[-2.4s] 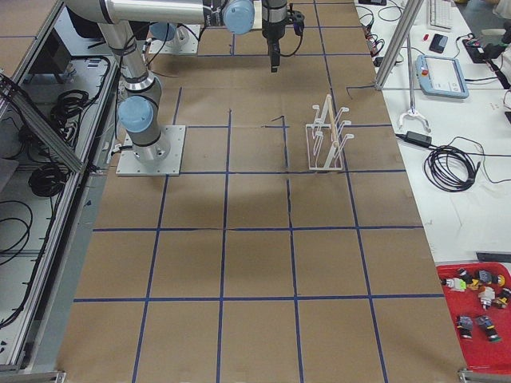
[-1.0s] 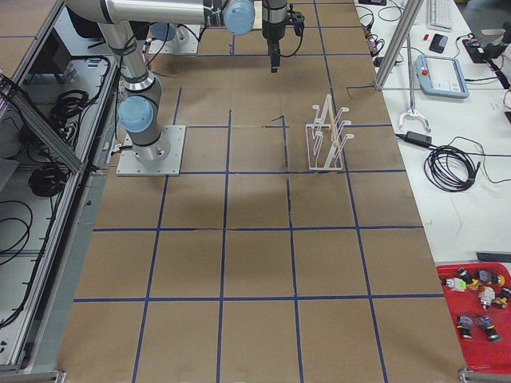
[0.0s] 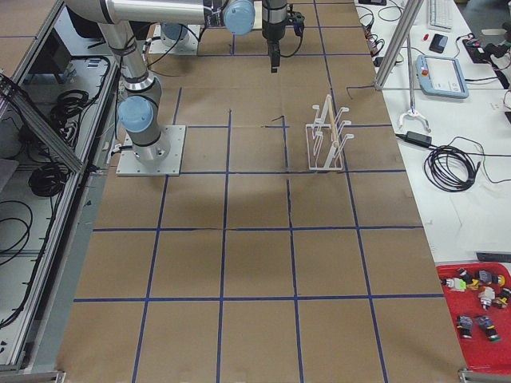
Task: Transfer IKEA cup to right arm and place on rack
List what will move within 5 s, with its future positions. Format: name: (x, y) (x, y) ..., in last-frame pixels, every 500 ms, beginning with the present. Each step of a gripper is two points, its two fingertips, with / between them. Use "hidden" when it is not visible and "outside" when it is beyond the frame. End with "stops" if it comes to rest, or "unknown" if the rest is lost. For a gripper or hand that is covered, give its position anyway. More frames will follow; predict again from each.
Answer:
robot's left gripper: outside outside outside outside (269, 5)/(270, 13) (266, 12)/(266, 20) (266, 13)/(266, 21) (266, 17)/(266, 19) (270, 11)/(270, 11) outside outside
robot's right gripper: (271, 56)/(274, 72) (271, 56)/(274, 72) (275, 49)/(277, 67) (282, 40)/(280, 60) (288, 32)/(282, 53) (289, 28)/(281, 50) (286, 26)/(276, 47) (287, 27)/(277, 48) (287, 27)/(278, 48) (289, 26)/(279, 47) (293, 27)/(285, 48)

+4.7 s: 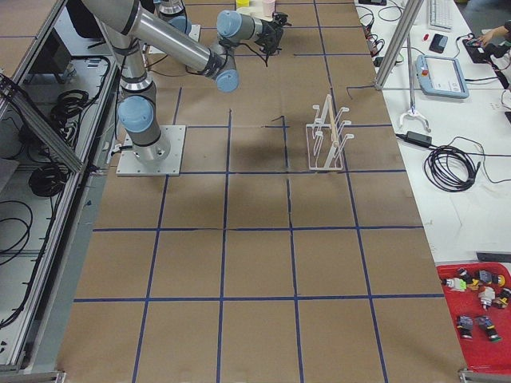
robot's left gripper: outside outside outside outside (295, 9)/(295, 9) (287, 20)/(286, 20) stops
robot's right gripper: (291, 26)/(282, 48) (292, 27)/(285, 48) (290, 28)/(283, 49) (287, 28)/(280, 49) (286, 27)/(279, 49) (286, 28)/(279, 50) (289, 27)/(280, 47) (295, 22)/(285, 42) (298, 21)/(288, 39) stops

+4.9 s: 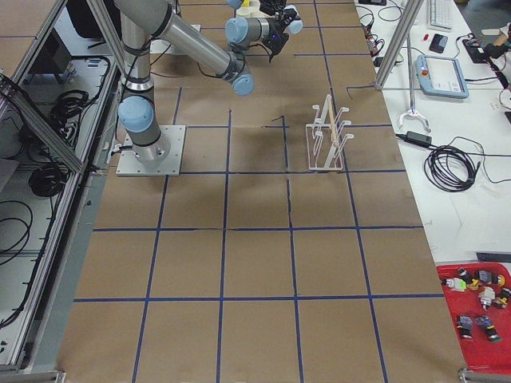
light blue cup: (293, 21) (293, 21) (293, 22) (293, 22) (293, 22) (293, 22) (300, 28) (310, 36) (320, 45) (333, 63) (348, 85)
robot's left gripper: (285, 21)/(285, 21) (285, 21)/(285, 21) (285, 21)/(285, 21) (285, 21)/(285, 21) (286, 20)/(285, 20) (291, 18)/(279, 20) (295, 8)/(280, 11) outside/(289, 1) outside outside outside/(287, 1)
robot's right gripper: (300, 20)/(289, 38) (301, 17)/(290, 35) (303, 14)/(292, 32) (302, 15)/(293, 31) (301, 16)/(293, 29) (301, 15)/(293, 29) (302, 16)/(294, 29) (310, 22)/(302, 35) (326, 35)/(322, 53) (338, 54)/(341, 70) (353, 78)/(358, 91)

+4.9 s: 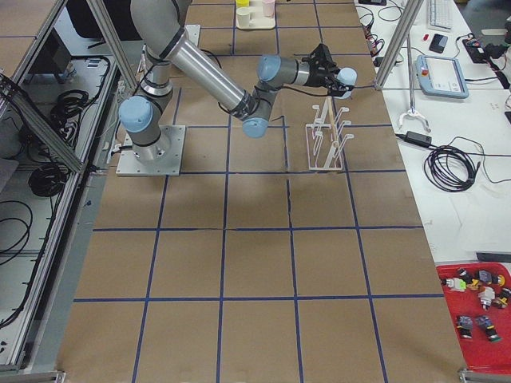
light blue cup: (345, 82) (353, 93) (349, 102) (345, 112) (343, 117) stops
robot's left gripper: outside/(291, 3) outside outside outside outside outside outside/(240, 5) (242, 8)/(242, 16) (242, 14)/(242, 21) (243, 17)/(243, 21) (247, 15)/(247, 15)
robot's right gripper: (348, 73)/(353, 87) (357, 86)/(362, 99) (354, 91)/(360, 104) (352, 93)/(357, 106) (350, 91)/(357, 109) (348, 78)/(357, 95) (340, 40)/(349, 58) (314, 13)/(320, 37) (311, 15)/(312, 41) stops

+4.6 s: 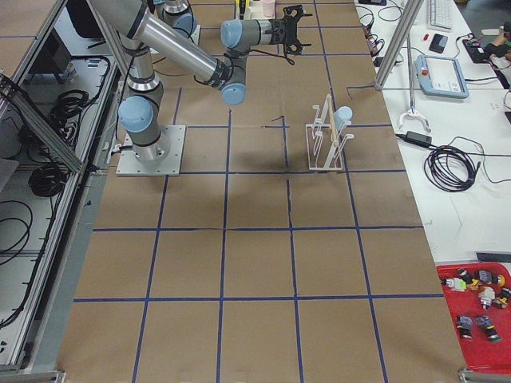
cream white cup: (244, 17) hidden hidden hidden hidden hidden hidden hidden hidden (306, 15) (305, 18)
robot's left gripper: (243, 18)/(243, 21) (248, 14)/(248, 14) outside outside outside outside outside (312, 3)/(311, 3) (301, 14)/(301, 14) (298, 19)/(298, 19) (298, 20)/(297, 20)
robot's right gripper: (312, 17)/(311, 44) (312, 17)/(311, 44) (313, 17)/(311, 44) (313, 18)/(311, 44) (313, 19)/(311, 45) (313, 21)/(312, 47) (313, 23)/(311, 49) (314, 28)/(311, 54) (311, 33)/(305, 56) (311, 32)/(300, 51) (313, 26)/(302, 44)

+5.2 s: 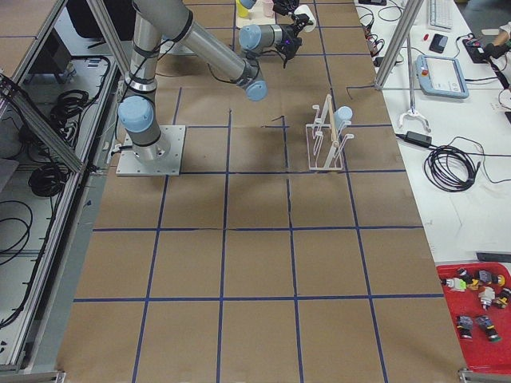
cream white cup: (305, 18) (305, 19) (306, 20) (306, 20) (306, 21) (307, 21) (307, 21) (307, 21) (307, 21) (307, 21) (315, 25)
robot's left gripper: (298, 20)/(297, 20) (298, 20)/(297, 20) (298, 20)/(297, 20) (298, 20)/(297, 20) (298, 20)/(297, 20) (298, 20)/(297, 20) (298, 20)/(297, 20) (298, 20)/(298, 20) (301, 19)/(295, 20) (305, 11)/(290, 14) outside/(293, 1)
robot's right gripper: (312, 25)/(302, 43) (311, 19)/(301, 38) (312, 15)/(302, 34) (312, 14)/(303, 33) (313, 14)/(304, 33) (315, 12)/(305, 31) (315, 13)/(307, 30) (314, 15)/(307, 29) stops

